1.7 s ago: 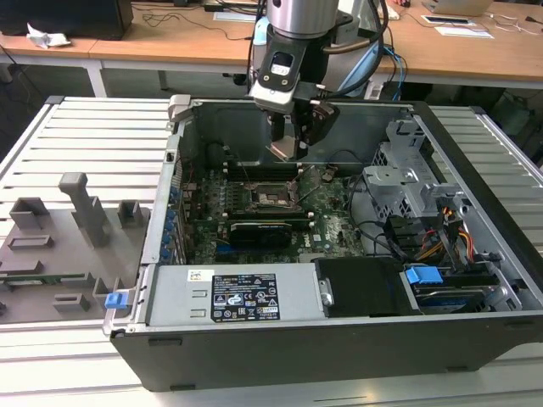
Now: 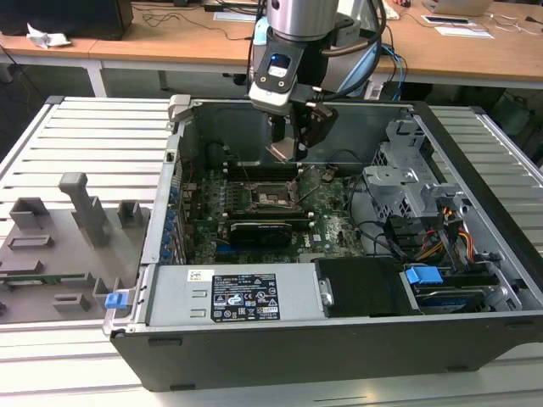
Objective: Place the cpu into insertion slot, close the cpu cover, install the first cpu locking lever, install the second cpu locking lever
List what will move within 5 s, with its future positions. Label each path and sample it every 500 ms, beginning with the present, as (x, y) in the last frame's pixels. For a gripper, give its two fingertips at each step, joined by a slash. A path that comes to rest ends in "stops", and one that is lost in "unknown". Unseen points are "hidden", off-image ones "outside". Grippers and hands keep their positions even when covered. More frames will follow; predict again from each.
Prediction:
silver CPU chip: (284, 150) (284, 151) (284, 153) (284, 154) (283, 155) (283, 156) (282, 158) (282, 159) stops
gripper: (297, 160)/(279, 145) (297, 161)/(279, 146) (296, 163)/(281, 147) (295, 165)/(281, 148) (294, 166)/(280, 149) (293, 168)/(279, 151) (292, 169)/(279, 152) stops

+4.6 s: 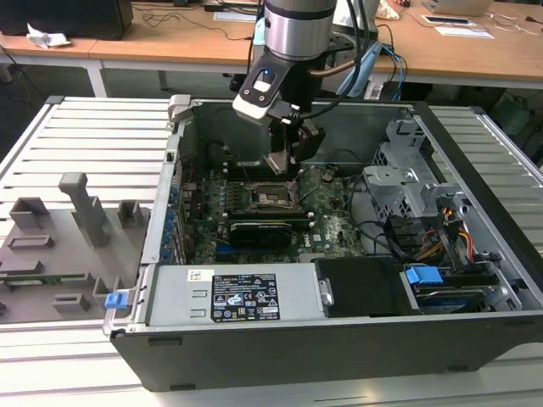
silver CPU chip: (281, 161) (281, 162) (281, 163) (280, 165) (279, 166) (279, 168) (278, 170) (277, 172) (277, 173) (276, 175) (275, 177)
gripper: (291, 172)/(278, 155) (291, 173)/(278, 156) (291, 174)/(278, 157) (291, 175)/(278, 158) (290, 176)/(278, 159) (290, 179)/(277, 162) (288, 183)/(278, 165) (287, 185)/(278, 167) (286, 186)/(278, 168) stops

